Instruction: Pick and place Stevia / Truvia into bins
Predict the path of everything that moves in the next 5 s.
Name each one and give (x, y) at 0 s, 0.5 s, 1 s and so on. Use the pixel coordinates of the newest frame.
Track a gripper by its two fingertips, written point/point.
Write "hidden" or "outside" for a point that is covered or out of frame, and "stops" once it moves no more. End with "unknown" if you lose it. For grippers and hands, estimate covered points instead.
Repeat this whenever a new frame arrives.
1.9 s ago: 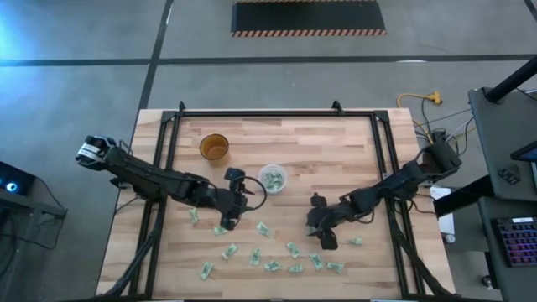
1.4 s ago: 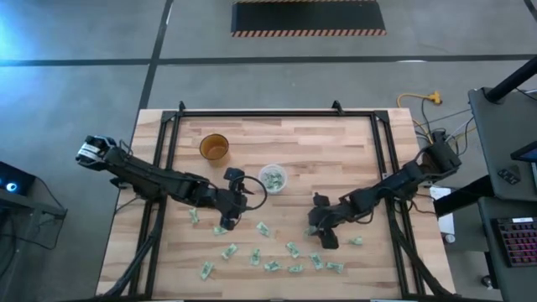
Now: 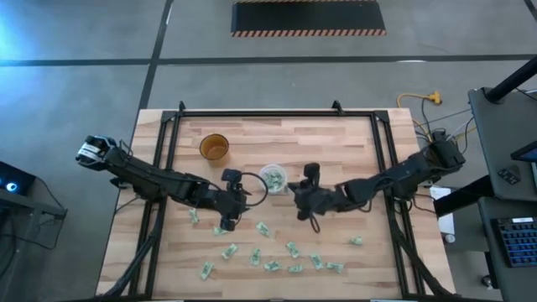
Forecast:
green sweetener packet: (289, 188) (275, 174) (274, 177) stops
green sweetener packet: (221, 230) (221, 230) (221, 230) (221, 230) hidden hidden hidden hidden hidden hidden (270, 177)
robot's left gripper: (251, 194)/(250, 206) (250, 196)/(250, 208) (249, 197)/(249, 208) (236, 207)/(236, 219) (229, 220)/(229, 231) (223, 220)/(225, 231) (220, 223)/(222, 231) (222, 227)/(222, 228) (231, 221)/(231, 221) (258, 193)/(258, 193) (269, 173)/(269, 173)
robot's right gripper: (288, 183)/(288, 183) (280, 173)/(280, 173) (279, 175)/(280, 171) (290, 189)/(290, 181) (305, 198)/(304, 190) (307, 202)/(306, 194) stops

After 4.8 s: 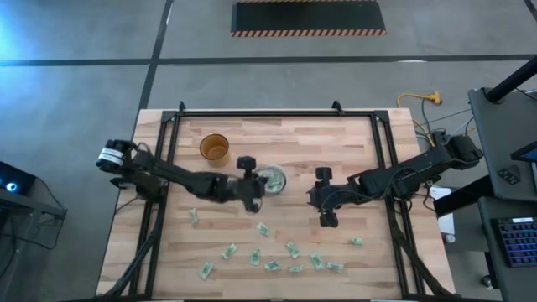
green sweetener packet: (356, 241) (356, 241) (356, 241) hidden hidden hidden hidden hidden hidden hidden (336, 207)
robot's left gripper: (268, 177)/(268, 177) (269, 171)/(269, 173) (269, 167)/(269, 178) (264, 168)/(264, 179) (265, 167)/(265, 178) (265, 167)/(265, 178) (264, 168)/(264, 179) (264, 168)/(264, 179) (264, 168)/(264, 179) (264, 167)/(264, 178) (254, 169)/(255, 180)
robot's right gripper: (308, 202)/(307, 194) (309, 202)/(309, 194) (321, 216)/(322, 209) (338, 241)/(339, 233) (349, 248)/(350, 241) (351, 245)/(353, 240) (358, 248)/(359, 245) (360, 247)/(361, 244) (362, 245)/(362, 245) (351, 237)/(351, 237) (328, 206)/(328, 206)

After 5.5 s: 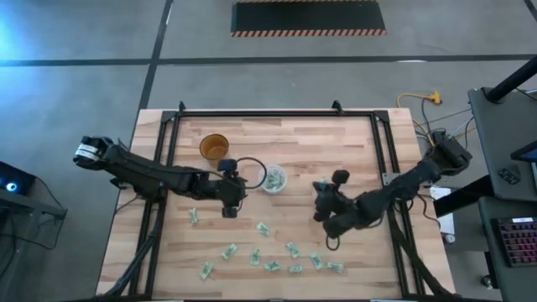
green sweetener packet: (321, 183) (293, 180) (273, 178) stops
green sweetener packet: (194, 216) (194, 216) (194, 216) (194, 216) (194, 216) hidden hidden hidden hidden (209, 215) (222, 206)
robot's left gripper: (247, 181)/(248, 192) (245, 196)/(245, 208) (246, 199)/(246, 211) (246, 199)/(246, 211) (241, 201)/(241, 213) (207, 207)/(212, 216) (188, 204)/(197, 209) (187, 211)/(196, 216) (189, 215)/(196, 219) (195, 218)/(196, 219) (225, 220)/(225, 221)
robot's right gripper: (314, 182)/(314, 182) (284, 179)/(284, 179) (269, 181)/(269, 181) (264, 180)/(264, 179) (271, 182)/(270, 174) (299, 196)/(297, 189) (307, 206)/(305, 201) stops

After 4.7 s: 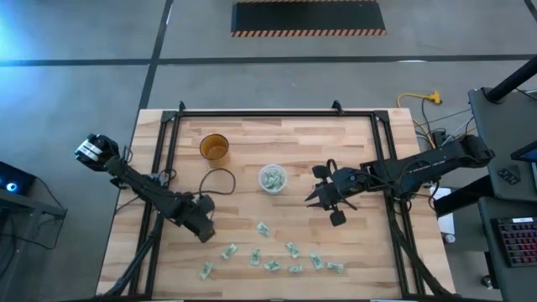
green sweetener packet: (209, 215) (231, 200) (254, 185) (268, 177) (272, 176) stops
robot's left gripper: (206, 220)/(206, 220) (236, 210)/(236, 210) (256, 181)/(256, 182) (266, 172)/(266, 172) (268, 167)/(270, 174) (262, 167)/(264, 180) (259, 168)/(261, 181) stops
robot's right gripper: (307, 205)/(306, 202) (307, 205)/(306, 202) (307, 206)/(306, 202) (308, 206)/(307, 203) (310, 207)/(310, 204) (319, 236)/(318, 233) (318, 249)/(317, 246) (317, 259)/(315, 256) (316, 258)/(315, 254) stops

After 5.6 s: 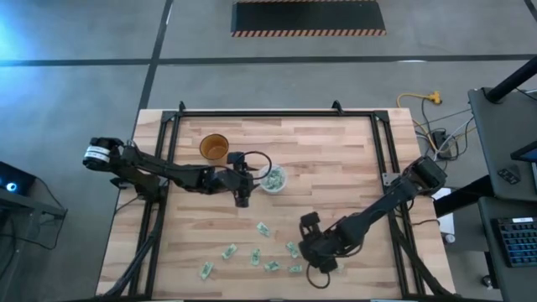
green sweetener packet: hidden (286, 201) (272, 172) (273, 175) stops
robot's left gripper: (257, 169)/(259, 182) (250, 175)/(252, 187) (251, 187)/(252, 200) (251, 188)/(252, 201) (248, 196)/(248, 209) (235, 225)/(235, 238) (231, 242)/(230, 256) (229, 244)/(229, 256) (228, 243)/(229, 254) (229, 244)/(229, 250) (232, 243)/(232, 247)
robot's right gripper: (306, 243)/(306, 243) (287, 190)/(287, 190) (275, 173)/(275, 173) (277, 176)/(277, 171) (291, 177)/(292, 170) (322, 198)/(323, 191) (328, 200)/(328, 194) stops

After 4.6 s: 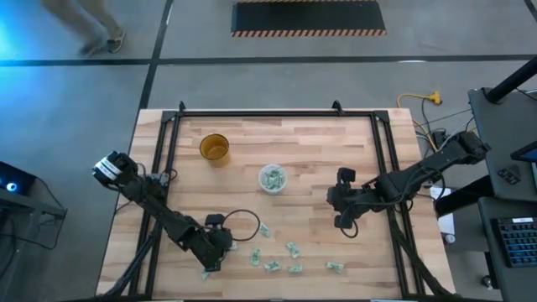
green sweetener packet: (230, 248) (236, 244) (254, 219) (270, 186) (274, 175) stops
robot's left gripper: (229, 244)/(229, 249) (235, 242)/(234, 247) (253, 215)/(253, 220) (269, 178)/(270, 183) (270, 169)/(270, 174) (268, 169)/(269, 180) (261, 200)/(260, 212) (260, 207)/(258, 219) stops
robot's right gripper: (327, 200)/(327, 196) (326, 200)/(327, 196) (326, 200)/(327, 196) (325, 200)/(325, 197) (324, 201)/(325, 197) (321, 209)/(321, 204) (308, 240)/(306, 236) (298, 251)/(293, 244) (296, 254)/(290, 244) stops

